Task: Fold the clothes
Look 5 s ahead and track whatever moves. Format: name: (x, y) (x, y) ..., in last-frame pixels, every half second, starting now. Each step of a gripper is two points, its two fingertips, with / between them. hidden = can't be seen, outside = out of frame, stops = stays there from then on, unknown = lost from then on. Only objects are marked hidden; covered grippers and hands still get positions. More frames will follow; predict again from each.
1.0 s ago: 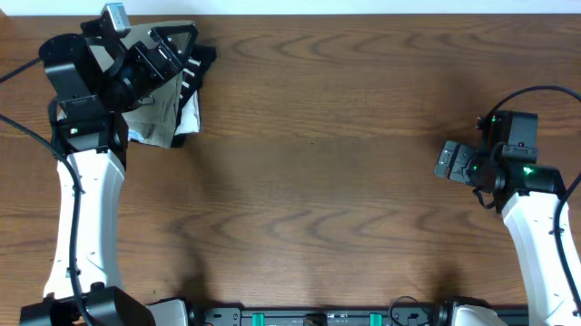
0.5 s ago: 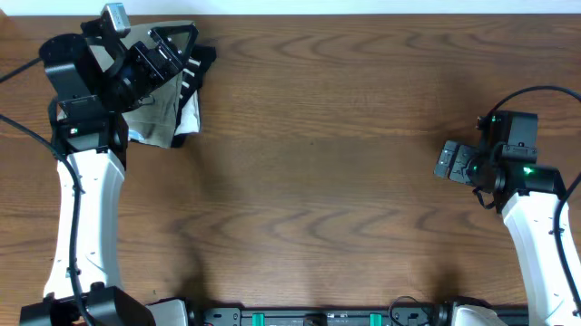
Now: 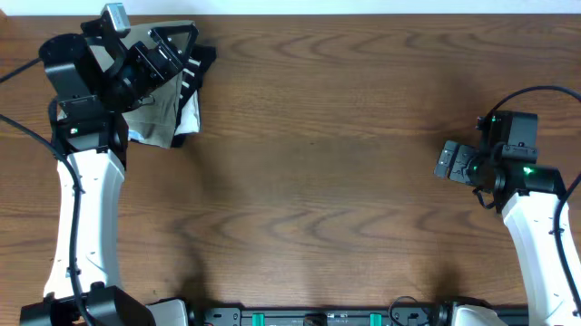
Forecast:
robot's left gripper: (174, 46)/(196, 31) (174, 46)/(196, 31) (174, 46)/(196, 31) (174, 47)/(196, 31) (174, 47)/(196, 31) (174, 46)/(196, 31) (174, 46)/(196, 31) (174, 47)/(196, 31) (174, 47)/(196, 31) (172, 45)/(195, 30) (121, 32)/(165, 36)
robot's right gripper: (441, 157)/(486, 170) (445, 155)/(495, 166) (447, 195)/(503, 195) (432, 185)/(482, 183) (421, 176)/(468, 174) (415, 179)/(461, 178) stops

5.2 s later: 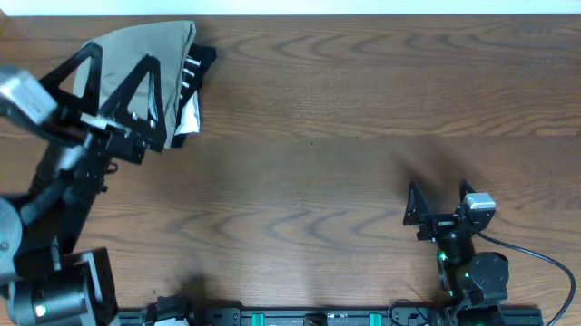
robot's left gripper: (98, 43)/(154, 57) (158, 116)/(203, 118) (169, 158)/(212, 153) (165, 179)/(206, 171) (160, 184)/(201, 175) (158, 186)/(202, 179) (157, 185)/(203, 180) (155, 186)/(201, 179) stops

